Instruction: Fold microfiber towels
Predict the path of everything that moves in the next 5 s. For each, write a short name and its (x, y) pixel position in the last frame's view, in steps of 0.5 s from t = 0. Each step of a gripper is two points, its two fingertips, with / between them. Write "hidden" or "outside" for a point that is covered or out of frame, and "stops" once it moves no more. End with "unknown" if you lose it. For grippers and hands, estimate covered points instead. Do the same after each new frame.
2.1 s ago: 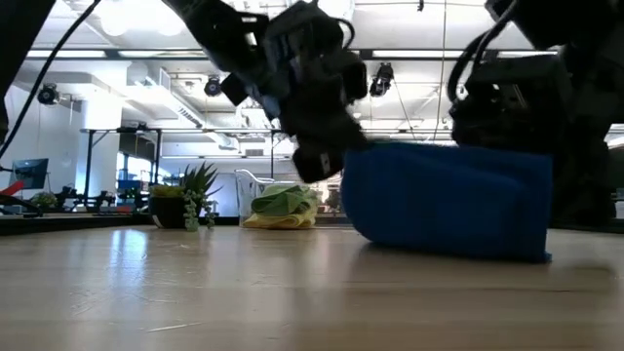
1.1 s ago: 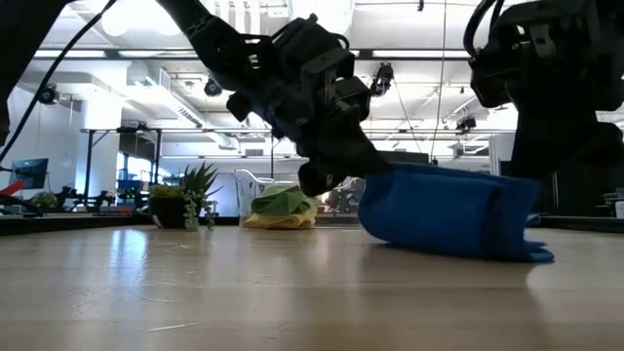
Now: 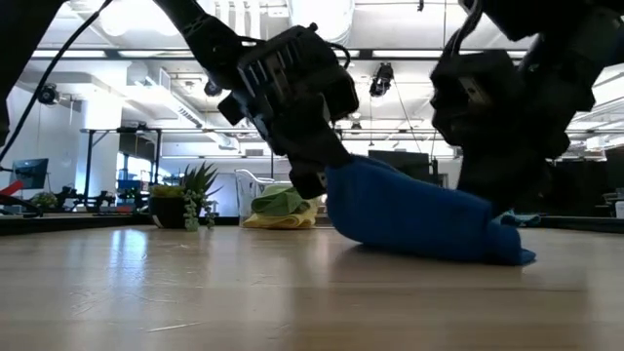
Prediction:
blue microfiber towel: (419, 216) (417, 210) (357, 231) (309, 236) (268, 230) (268, 231) (319, 208) (382, 179) (344, 159) (344, 162) (343, 146)
robot's left gripper: (349, 164)/(349, 164) (371, 151)/(371, 151) (249, 235)/(249, 235) (263, 185)/(261, 186) (269, 139)/(261, 132) (265, 143)/(262, 133) (258, 146)/(256, 136) (286, 96)/(286, 80) (342, 5)/outside (325, 41)/(332, 28) (325, 46)/(334, 36)
robot's right gripper: (458, 227)/(462, 232) (454, 224)/(458, 230) (443, 135)/(446, 143) (428, 129)/(430, 137) (390, 149)/(379, 147) (362, 237)/(342, 222) (377, 240)/(376, 240) (381, 85)/(381, 85) (352, 28)/(352, 28) (346, 33)/(346, 33) (336, 10)/(336, 10)

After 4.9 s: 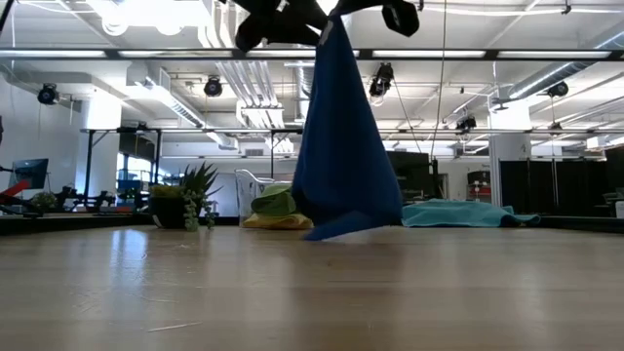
blue microfiber towel: (345, 151) (335, 127) (338, 129) (343, 117) (347, 108) (344, 111) (334, 127) (350, 180) (378, 202) (373, 206) (368, 210)
robot's left gripper: (322, 41)/(332, 31) (317, 77)/(328, 70) (305, 92)/(316, 88) (310, 108)/(319, 105) (285, 79)/(285, 79) (261, 50)/(261, 50) (250, 55)/(250, 55) (185, 153)/(185, 153) (174, 152)/(174, 152) (161, 163)/(161, 163) (197, 166)/(197, 166)
robot's right gripper: (337, 14)/(337, 14) outside outside outside outside (415, 16)/(415, 16) (416, 36)/(416, 36) (515, 144)/(515, 144) (601, 182)/(601, 182) (616, 184)/(616, 184) (542, 167)/(542, 167)

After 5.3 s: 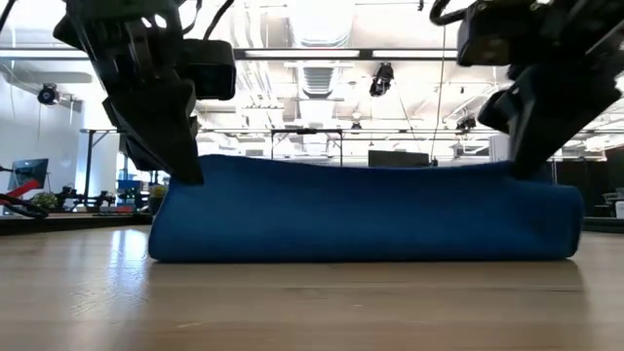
blue microfiber towel: (365, 213) (358, 218) (349, 221) (344, 225) (347, 232) (345, 237) (340, 243) (311, 271) (300, 226) (237, 236) (231, 253)
robot's left gripper: (196, 185)/(196, 185) (221, 182)/(221, 182) (218, 197)/(218, 197) (233, 192)/(233, 192) (224, 203)/(226, 201) (237, 214)/(241, 208) (215, 261)/(215, 261) (186, 267)/(186, 267) (233, 133)/(233, 133) (166, 159)/(166, 159) (93, 257)/(91, 256)
robot's right gripper: (516, 180)/(516, 180) (470, 185)/(470, 186) (442, 189)/(442, 189) (430, 192)/(429, 192) (445, 201)/(444, 201) (425, 159)/(425, 175) (464, 138)/(463, 156) (506, 127)/(493, 147) outside (384, 37)/(373, 62) (331, 240)/(337, 243)

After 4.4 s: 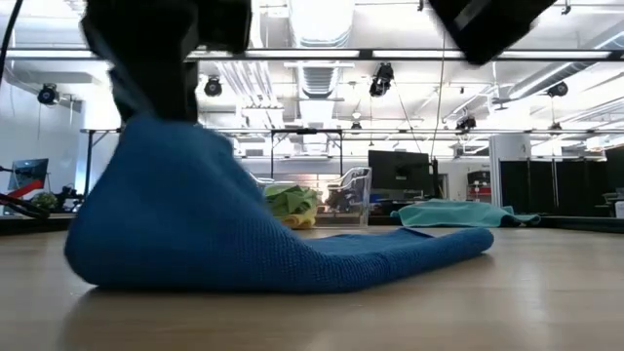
blue microfiber towel: (239, 232) (232, 249) (245, 251) (291, 243) (307, 241) (272, 253) (251, 259) (246, 260) (246, 260) (246, 260) (186, 200)
robot's left gripper: (182, 133)/(182, 133) (99, 250)/(98, 250) (116, 252)/(106, 254) (80, 214)/(72, 213) (147, 204)/(144, 184) (167, 271)/(169, 256) (219, 49)/outside (92, 200)/(86, 192) outside outside outside
robot's right gripper: outside (326, 244)/(332, 247) (365, 246)/(368, 246) (381, 251)/(384, 249) (355, 171)/(358, 176) (377, 218)/(380, 219) (410, 218)/(408, 223) (333, 48)/(325, 60) (240, 209)/(230, 208) (244, 298)/(241, 290) outside

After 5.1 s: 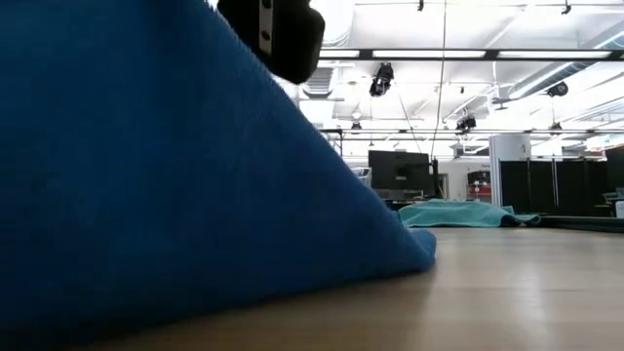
blue microfiber towel: (171, 185) (215, 234) (268, 190) (284, 236) (299, 281) (300, 275) (298, 255) (297, 251) stops
robot's left gripper: outside outside outside outside (82, 156)/(76, 152) (163, 128)/(161, 124) (168, 122)/(166, 118) (141, 119)/(138, 114) (116, 114)/(112, 108) (115, 95)/(110, 89) (137, 61)/(131, 53)
robot's right gripper: outside (242, 89)/(242, 90) outside (409, 91)/(394, 137) (381, 270)/(383, 267) (314, 150)/(317, 154) (298, 95)/(300, 111) (210, 220)/(225, 234) (215, 251)/(216, 251) (191, 117)/(191, 117) (393, 79)/(393, 79)

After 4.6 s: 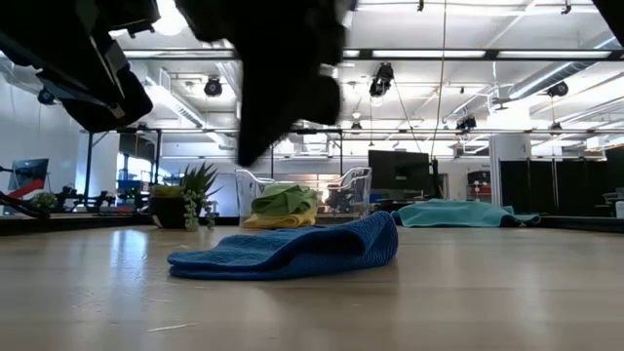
blue microfiber towel: (293, 250) (293, 250) (293, 250) (293, 250) (293, 250) (282, 249) (290, 186) (325, 116) (350, 77) (313, 70) (297, 57)
robot's left gripper: (113, 100)/(109, 93) (152, 54)/(145, 45) (208, 175)/(167, 162) (200, 216)/(162, 219) (208, 233)/(166, 239) (190, 260)/(171, 264) (240, 122)/(240, 122) outside outside outside outside
robot's right gripper: (245, 154)/(245, 154) (443, 63)/(443, 63) (469, 31)/(469, 31) (454, 35)/(454, 35) (441, 43)/(441, 43) (443, 43)/(443, 43) (430, 31)/(430, 31) outside outside outside outside

